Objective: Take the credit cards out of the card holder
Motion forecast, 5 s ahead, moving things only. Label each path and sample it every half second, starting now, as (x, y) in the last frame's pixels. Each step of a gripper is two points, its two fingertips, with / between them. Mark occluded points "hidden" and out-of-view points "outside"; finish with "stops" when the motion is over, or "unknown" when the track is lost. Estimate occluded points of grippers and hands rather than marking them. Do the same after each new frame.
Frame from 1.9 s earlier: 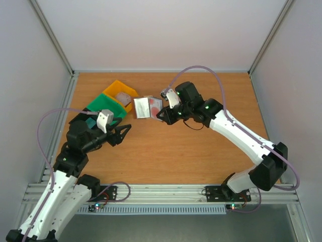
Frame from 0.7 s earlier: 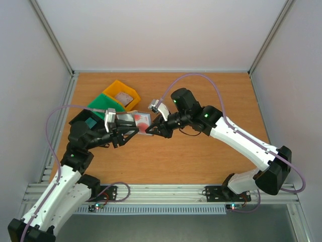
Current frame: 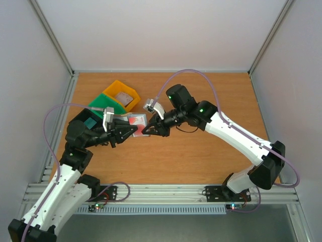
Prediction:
brown card holder: (130, 125) (135, 130) (137, 133) (138, 135) (140, 135) (140, 136) (143, 138) (153, 135) (158, 142) (161, 153) (165, 153)
red and white credit card: (137, 126) (139, 131) (140, 134) (141, 136) (143, 137) (143, 137) (142, 139) (139, 138) (137, 136) (141, 141) (144, 144)
robot's left gripper: (137, 124)/(138, 127) (138, 131)/(138, 131) (138, 132)/(139, 134) (138, 135)/(138, 137) (137, 136)/(137, 136) (137, 136)/(137, 136) (136, 138)/(136, 138) (135, 140)/(135, 140) (132, 136)/(132, 136) (136, 141)/(136, 141) (138, 143)/(138, 143)
robot's right gripper: (142, 133)/(142, 130) (144, 139)/(143, 130) (147, 133)/(146, 131) (148, 134)/(148, 132) (150, 134)/(150, 132) (152, 134)/(152, 130) (156, 134)/(156, 132) (166, 135)/(166, 133) (167, 139)/(168, 138) (170, 148)/(177, 146) (171, 134)/(181, 122)

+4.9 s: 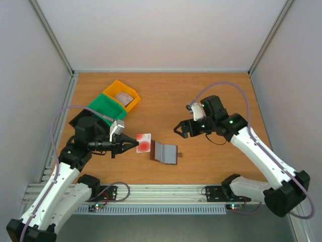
red and white credit card: (143, 143) (147, 143) (160, 118) (171, 96) (169, 94) (166, 94) (163, 95) (162, 95) (160, 96) (156, 97) (159, 104)
robot's left gripper: (138, 143)/(138, 143) (139, 147)/(139, 147) (134, 132)/(140, 145) (151, 112)/(153, 130) (170, 96)/(168, 105) (167, 96)/(166, 97) (161, 99)/(160, 105) (163, 95)/(159, 105) (160, 95)/(160, 95) (152, 97)/(152, 97) (157, 107)/(157, 107)
robot's right gripper: (176, 133)/(186, 124) (148, 150)/(147, 137) (155, 131)/(155, 130) (176, 95)/(177, 95) (175, 95)/(175, 95) (172, 95)/(172, 95) (168, 97)/(169, 97) (167, 96)/(167, 96) (168, 96)/(168, 96) (165, 109)/(175, 92) (168, 119)/(171, 97)

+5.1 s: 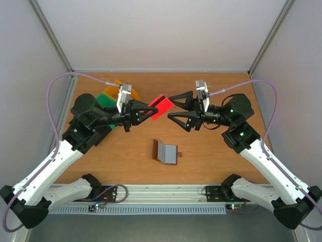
red and white credit card: (160, 107) (162, 110) (164, 124) (161, 129) (152, 122) hidden hidden hidden hidden hidden (106, 111)
robot's left gripper: (157, 109)/(157, 109) (158, 111)/(158, 114) (155, 123)/(156, 133) (158, 130)/(158, 133) (159, 130)/(159, 130) (124, 109)/(124, 110) (105, 94)/(105, 94) (105, 104)/(105, 104) (104, 105)/(105, 105) (103, 104)/(109, 110) (106, 89)/(120, 101)
robot's right gripper: (167, 117)/(170, 96) (166, 110)/(166, 109) (168, 128)/(168, 128) (167, 131)/(167, 130) (167, 134)/(168, 121) (173, 129)/(183, 107) (175, 129)/(186, 107) (174, 129)/(185, 108) (174, 130)/(184, 109) (174, 130)/(185, 109) (173, 131)/(186, 117)

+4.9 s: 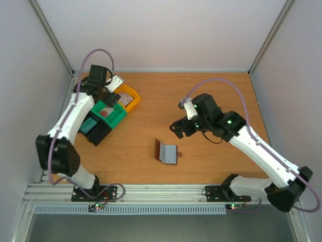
brown card holder: (165, 153) (165, 153) (165, 153) (159, 137) (154, 121) (151, 131) (152, 130) (153, 131) stops
robot's left gripper: (105, 90)/(117, 100) (142, 143)/(153, 150) (150, 154)/(162, 155) (159, 153)/(159, 153) (150, 123)/(151, 123) (145, 133)/(145, 134) (145, 135)/(146, 135) (146, 135)/(146, 136) stops
robot's right gripper: (173, 131)/(186, 115) (175, 152)/(188, 146) (170, 157)/(180, 153) (169, 154)/(179, 150) (173, 128)/(185, 118) (170, 134)/(176, 119) (171, 132)/(174, 125) (175, 136)/(179, 122) (170, 134)/(171, 125) (167, 137)/(169, 126) (173, 138)/(176, 125)

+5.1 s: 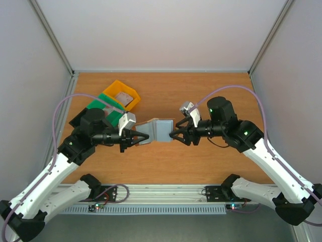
robot's right gripper: (171, 136)/(174, 124) (167, 139)/(169, 125) (173, 137)/(175, 126) (169, 132)/(171, 124) (164, 135)/(166, 124) (166, 137)/(168, 124) (174, 139)/(177, 125) (173, 139)/(176, 125) (168, 134)/(171, 120) (170, 134)/(172, 119) (168, 131)/(170, 119)

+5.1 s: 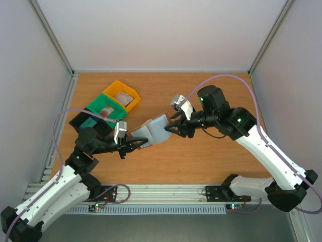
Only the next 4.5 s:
robot's left gripper: (147, 139)/(147, 139) (147, 138)/(147, 138) (147, 138)/(147, 138) (147, 139)/(147, 139) (147, 139)/(147, 140) (147, 138)/(147, 141) (146, 129)/(149, 141) (147, 136)/(147, 136) stops
robot's right gripper: (166, 129)/(168, 119) (157, 132)/(158, 123) (155, 138)/(156, 125) (168, 133)/(170, 122) (162, 130)/(163, 125) (155, 133)/(155, 131) (151, 131)/(152, 129) (160, 133)/(161, 123) (168, 134)/(169, 124) (162, 136)/(163, 124)

